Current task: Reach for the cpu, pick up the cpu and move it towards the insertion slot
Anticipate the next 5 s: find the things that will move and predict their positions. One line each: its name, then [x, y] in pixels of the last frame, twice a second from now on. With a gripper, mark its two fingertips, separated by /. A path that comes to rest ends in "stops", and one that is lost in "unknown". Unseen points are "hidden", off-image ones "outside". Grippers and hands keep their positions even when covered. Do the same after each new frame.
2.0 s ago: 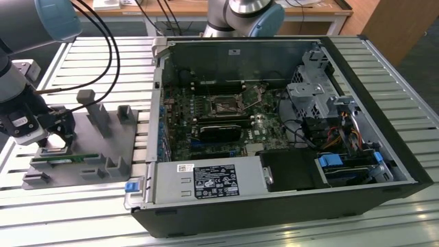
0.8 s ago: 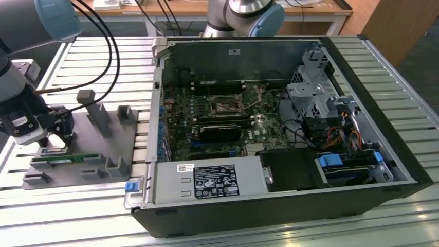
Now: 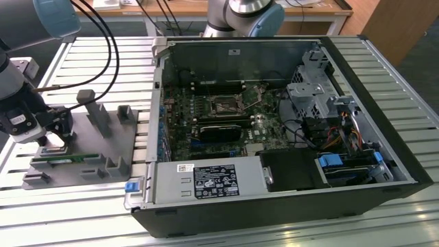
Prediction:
silver square CPU: [54, 141] [54, 141] [53, 140] [53, 139] [53, 138] [52, 138] [51, 137] [50, 136] stops
black two-finger gripper: [42, 143]/[67, 140] [41, 142]/[66, 139] [40, 141]/[66, 138] [40, 140]/[65, 138] [39, 140]/[65, 137] [39, 139]/[64, 136] [38, 139]/[63, 136] stops

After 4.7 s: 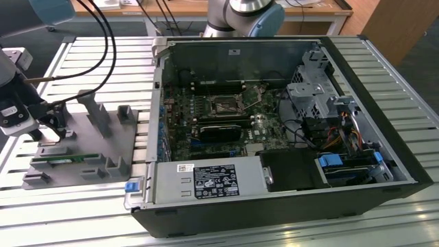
silver square CPU: [49, 135] [48, 134] [47, 134] [46, 132] [45, 131] [44, 130] [42, 128] [41, 128] stops
black two-finger gripper: [36, 137]/[62, 134] [36, 136]/[61, 133] [35, 135]/[60, 132] [34, 134]/[59, 131] [33, 133]/[59, 130] [31, 131]/[57, 129] [29, 130]/[56, 127] [28, 129]/[55, 126] stops

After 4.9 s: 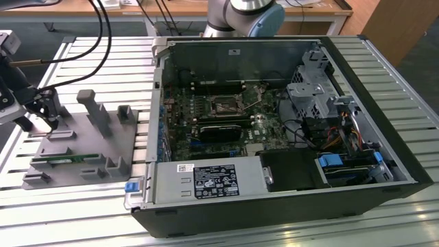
silver square CPU: [40, 126] [38, 124] [37, 122] [35, 121] [33, 119] [33, 118] [32, 117] [31, 116] [30, 116] [29, 114] [27, 113]
black two-finger gripper: [27, 128]/[54, 124] [25, 126]/[52, 123] [23, 124]/[51, 121] [21, 123]/[49, 119] [20, 121]/[48, 118] [19, 120]/[47, 117] [18, 119]/[46, 116] [17, 118]/[45, 115] [16, 117]/[44, 114] [14, 116]/[43, 112] [12, 114]/[42, 110]

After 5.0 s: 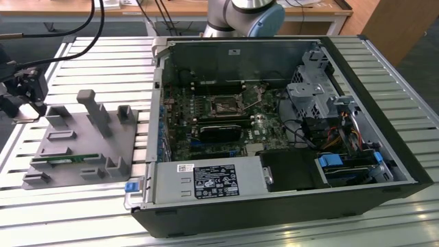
silver square CPU: [27, 113] [27, 112] [26, 111] [24, 109] [22, 107] [20, 104] [17, 102] [15, 99] [13, 97] [10, 94] [8, 92]
black two-finger gripper: [12, 114]/[42, 110] [11, 113]/[41, 110] [11, 112]/[40, 109] [9, 111]/[39, 107] [7, 108]/[37, 105] [4, 105]/[35, 102] [2, 103]/[32, 99] [0, 101]/[31, 97] [0, 98]/[28, 95] [0, 96]/[26, 92] [0, 93]/[24, 90]

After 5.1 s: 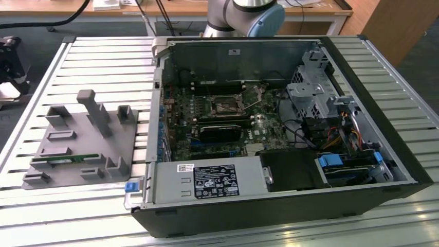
silver square CPU: [8, 91] [4, 88] [1, 84] [1, 81] [2, 80] [11, 79] [22, 79] [34, 78] [43, 77] [45, 74] [48, 73]
black two-finger gripper: [0, 93]/[23, 89] [0, 89]/[21, 86] [0, 85]/[17, 81] [0, 82]/[16, 78] [0, 80]/[19, 77] [0, 80]/[28, 76] [6, 79]/[39, 76] [17, 79]/[50, 75] [25, 78]/[58, 75] [27, 75]/[60, 71] [31, 74]/[64, 71]

